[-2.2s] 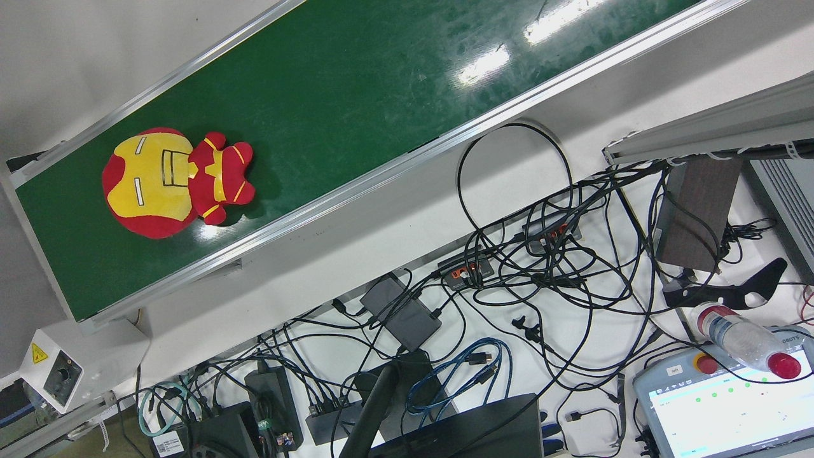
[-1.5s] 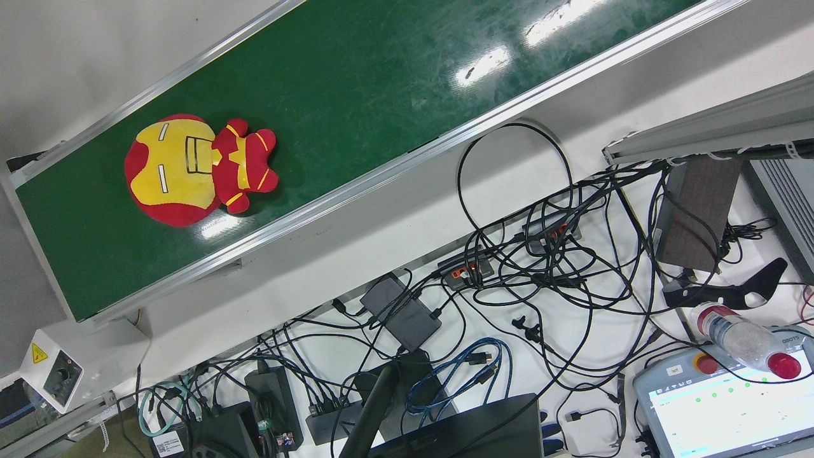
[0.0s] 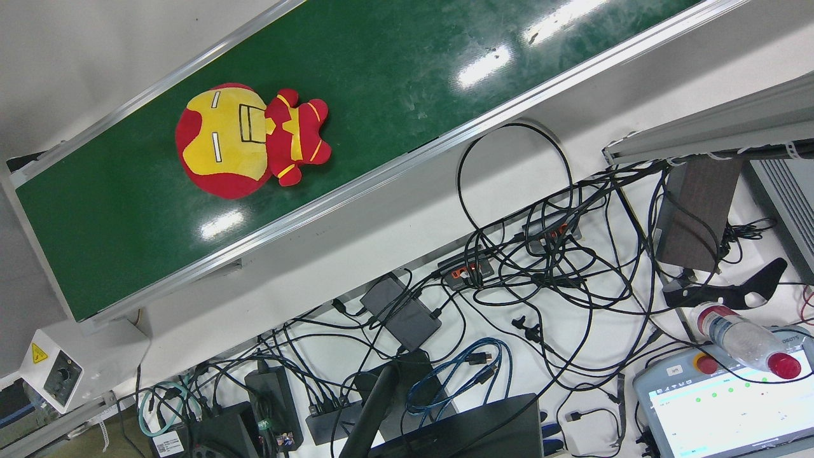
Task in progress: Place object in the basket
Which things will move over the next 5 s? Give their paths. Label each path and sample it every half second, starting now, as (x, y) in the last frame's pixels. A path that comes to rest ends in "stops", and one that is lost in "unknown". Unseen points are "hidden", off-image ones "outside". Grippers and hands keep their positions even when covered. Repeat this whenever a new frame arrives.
red and yellow Iron Man plush toy: (251, 140) (264, 132) (280, 123) (299, 112) (318, 102) (334, 93) (359, 79) (383, 65) (404, 54) (422, 45) (439, 35)

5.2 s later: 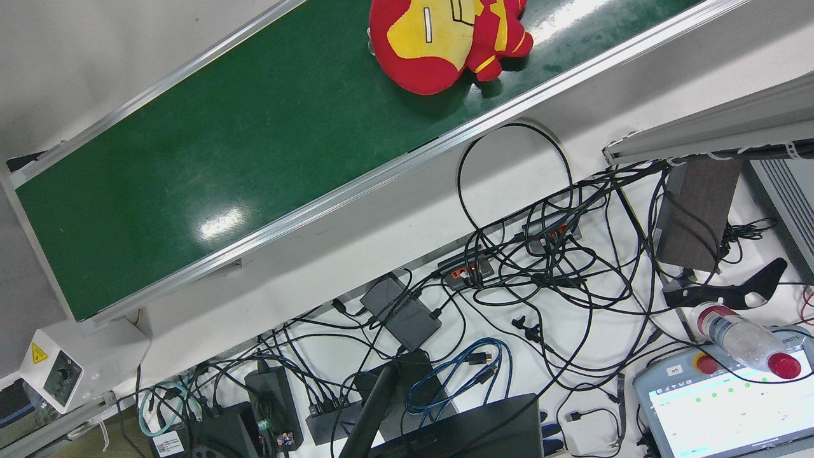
red and yellow Iron Man plush toy: (448, 31) (476, 15) (496, 7) (513, 1) (534, 0) (556, 0) (579, 0) (610, 0) hidden hidden hidden

